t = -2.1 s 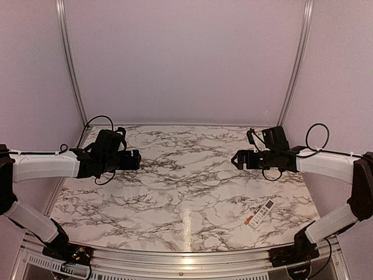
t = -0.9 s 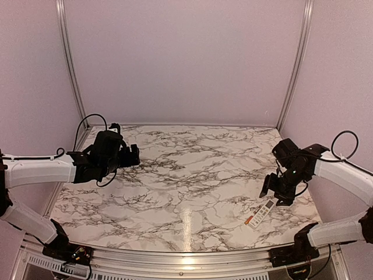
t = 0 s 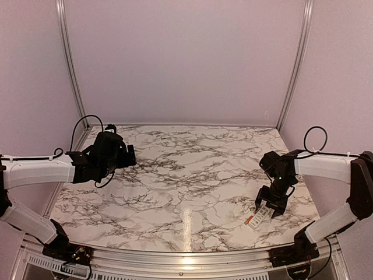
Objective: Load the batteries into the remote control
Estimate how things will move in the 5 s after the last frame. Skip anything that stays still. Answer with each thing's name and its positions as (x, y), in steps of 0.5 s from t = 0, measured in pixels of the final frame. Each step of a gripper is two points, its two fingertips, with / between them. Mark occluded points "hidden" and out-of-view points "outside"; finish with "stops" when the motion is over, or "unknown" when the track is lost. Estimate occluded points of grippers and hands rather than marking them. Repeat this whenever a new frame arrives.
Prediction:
white remote control: (262, 214) (262, 214) (259, 215) (254, 213) (245, 207) (233, 200) (220, 194) (207, 189) (202, 186) (202, 186) (213, 180)
orange battery: (249, 220) (249, 220) (248, 219) (245, 217) (235, 211) (223, 204) (210, 198) (196, 192) (185, 186) (176, 183) (173, 182)
orange and silver battery: (257, 210) (257, 210) (250, 207) (237, 201) (228, 197) (221, 194) (210, 190) (197, 185) (185, 181) (177, 177) (172, 176)
robot's left gripper: (111, 154)/(133, 151) (109, 155)/(132, 152) (110, 156)/(133, 154) (111, 157)/(134, 155) (114, 160)/(136, 159) (119, 163)/(141, 162) (119, 167)/(142, 167) (127, 172)/(148, 172) (139, 172)/(158, 175) (146, 171)/(164, 174) (148, 170)/(165, 175)
robot's right gripper: (257, 210)/(272, 216) (256, 211)/(267, 216) (255, 211)/(263, 214) (250, 210)/(258, 213) (240, 204)/(248, 206) (228, 197)/(236, 199) (215, 193)/(223, 194) (202, 187)/(210, 189) (198, 185)/(206, 186) (199, 183)/(206, 185) (209, 177)/(217, 178)

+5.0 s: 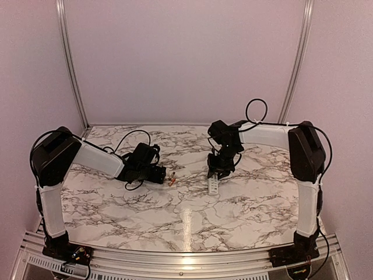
white remote control: (213, 180) (213, 169) (210, 154) (197, 126) (187, 125) (188, 124) (186, 123) (180, 127) (178, 136) (184, 147) (188, 149)
white battery cover: hidden hidden hidden hidden (182, 143) (181, 143) (180, 141) (173, 143) (170, 150) (173, 159) (175, 160)
robot's left gripper: (148, 170)/(165, 175) (148, 170)/(166, 175) (134, 151)/(155, 155) (145, 143)/(158, 149) (168, 146)/(173, 158) (181, 144)/(187, 154) (184, 144)/(187, 149) (174, 144)/(180, 150) (165, 151)/(173, 158) (168, 158)/(175, 167) (160, 152)/(174, 169)
robot's right gripper: (209, 177)/(217, 178) (209, 170)/(216, 171) (206, 151)/(212, 153) (197, 122)/(198, 123) (190, 126)/(186, 124) (191, 126)/(185, 124) (190, 126)/(184, 124) (188, 124)/(185, 118) (183, 131)/(190, 129) (185, 138)/(189, 138) (187, 142)/(188, 142)

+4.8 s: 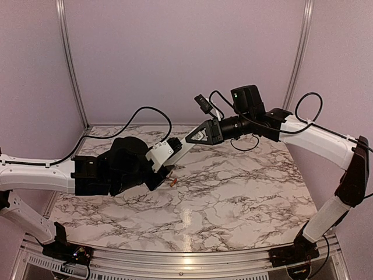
white remote control: (185, 148) (192, 150) (191, 150) (191, 146) (192, 144) (194, 143) (195, 143) (195, 145) (195, 146) (197, 145) (200, 144)
white battery cover: (174, 159) (178, 161) (176, 157) (176, 152) (176, 149) (176, 149) (176, 150) stops
robot's left gripper: (166, 157)/(173, 166) (140, 143)/(162, 159) (154, 157)/(167, 160) (165, 157)/(172, 158) (166, 153)/(170, 152) stops
robot's right gripper: (186, 140)/(188, 141) (195, 145)/(197, 145) (198, 144)/(198, 144) (198, 140)/(198, 140) (198, 138)/(198, 139) (202, 137)/(201, 138) (202, 138)/(201, 139) (202, 139)/(202, 140) (203, 139)/(203, 140) (204, 139)/(204, 140) (207, 138)/(207, 139)

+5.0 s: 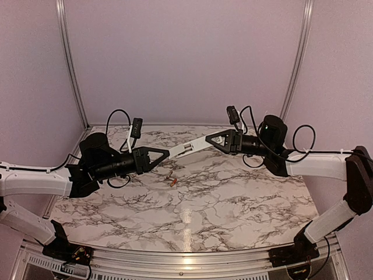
white remote control: (200, 144) (207, 141) (217, 139) (216, 145) (217, 150) (217, 151) (217, 151) (217, 154) (217, 161) (216, 171) (212, 179)
robot's left gripper: (168, 153)/(168, 153) (167, 154)/(167, 154) (147, 156)/(148, 156) (123, 160)/(123, 160) (142, 183)/(142, 183) (144, 177)/(144, 177) (143, 179)/(143, 179) (134, 186)/(139, 183) (135, 161)/(146, 160) (161, 168)/(170, 172) (190, 175)/(197, 180)
robot's right gripper: (207, 138)/(207, 139) (213, 136)/(212, 137) (226, 133)/(225, 134) (224, 140)/(224, 141) (224, 144)/(224, 145) (224, 145)/(224, 146) (224, 145)/(224, 146) (224, 147)/(224, 148) (223, 154)/(223, 155) (224, 165)/(224, 166) (216, 172)/(216, 172)

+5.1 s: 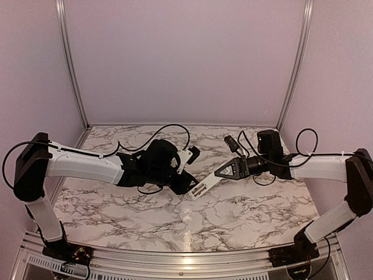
white remote control: (210, 181) (210, 178) (210, 175) (209, 174) (205, 168) (205, 164) (209, 165) (214, 168) (214, 170) (215, 172) (213, 176)
robot's left gripper: (192, 180)/(198, 185) (178, 171)/(191, 182) (194, 177)/(207, 192) (195, 180)/(202, 188) (196, 177)/(205, 182) (198, 173)/(206, 178) (177, 155)/(196, 163) (167, 160)/(177, 163) (173, 169)/(180, 172) (173, 174)/(180, 177) (172, 180)/(176, 182)
robot's right gripper: (215, 173)/(216, 173) (214, 171)/(214, 171) (213, 169)/(213, 170) (211, 167)/(212, 169) (211, 155)/(212, 157) (210, 152)/(211, 153) (217, 153)/(217, 153) (220, 156)/(221, 156) (221, 158)/(221, 159) stops

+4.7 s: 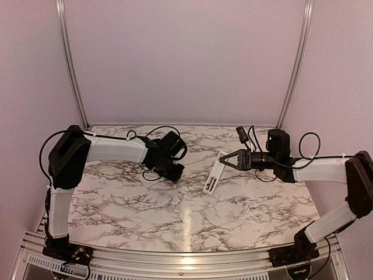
white remote control: (215, 173) (212, 178) (208, 184) (200, 190) (196, 192) stops
orange battery: (174, 182) hidden hidden hidden (191, 193) stops
robot's left gripper: (173, 175)/(179, 178) (173, 181)/(175, 182) (167, 184)/(169, 185) (179, 190)/(180, 191) (190, 192)/(192, 193) stops
robot's right gripper: (221, 160)/(221, 160) (220, 161)/(221, 161) (213, 170)/(214, 171) (203, 178)/(204, 179) (199, 179)/(200, 181) (198, 177)/(199, 179) (197, 175)/(198, 178) stops

